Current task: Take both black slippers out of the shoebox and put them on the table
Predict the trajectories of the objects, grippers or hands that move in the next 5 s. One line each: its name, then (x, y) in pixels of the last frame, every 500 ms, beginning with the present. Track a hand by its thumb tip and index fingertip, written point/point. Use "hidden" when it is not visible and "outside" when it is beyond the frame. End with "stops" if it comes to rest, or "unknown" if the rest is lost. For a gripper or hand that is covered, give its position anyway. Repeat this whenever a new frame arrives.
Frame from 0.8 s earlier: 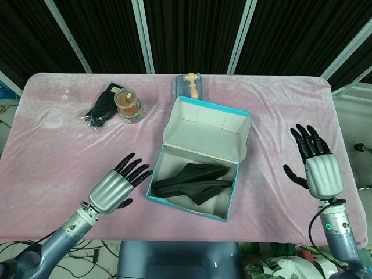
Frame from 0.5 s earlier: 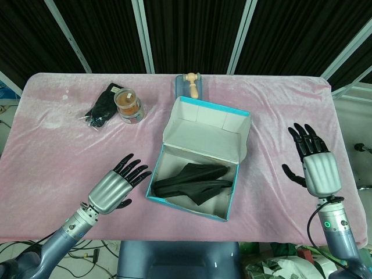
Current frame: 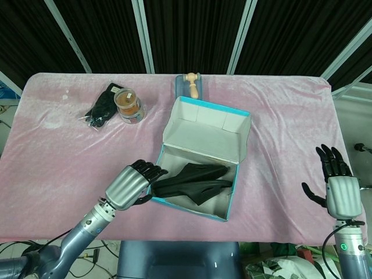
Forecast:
black slipper: (194, 190) (194, 190) (194, 190) (194, 190) (194, 190) (194, 189) (195, 188) (188, 180) (140, 165) (76, 156) (85, 169)
left robot hand: (151, 196)/(167, 172) (177, 199)/(194, 172) (198, 201)/(214, 172) (203, 202)/(219, 173) (207, 204)/(221, 177) (207, 199)/(218, 176) (204, 194)/(213, 173) (187, 184)/(198, 164) (145, 167)/(153, 148) (99, 151)/(100, 127) (118, 155)/(116, 116)
right robot hand: (303, 184)/(317, 148) (311, 191)/(328, 156) (318, 197)/(336, 162) (318, 198)/(337, 164) (320, 199)/(340, 165) (320, 199)/(340, 165) (319, 199)/(339, 165) (319, 198)/(339, 164) (318, 196)/(337, 162) (316, 196)/(334, 161) (319, 197)/(337, 163)

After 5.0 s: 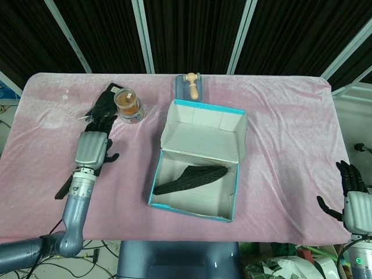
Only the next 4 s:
black slipper: (85, 169) (97, 179) (105, 181) stops
black slipper: (191, 179) (191, 179) (191, 179) (191, 179) (196, 183) (198, 182) (150, 163) (114, 156) (113, 156)
left robot hand: (118, 155)/(116, 116) (163, 181)/(170, 146) (188, 191)/(199, 155) (194, 192)/(205, 159) (200, 189)/(210, 168) (197, 187)/(208, 169) (149, 173)/(157, 148) (111, 162)/(114, 138) (94, 165)/(82, 126)
right robot hand: (319, 197)/(337, 163) (318, 199)/(336, 164) (321, 201)/(341, 165) (323, 201)/(342, 166) (324, 202)/(344, 166) (324, 200)/(343, 165) (320, 198)/(337, 163) stops

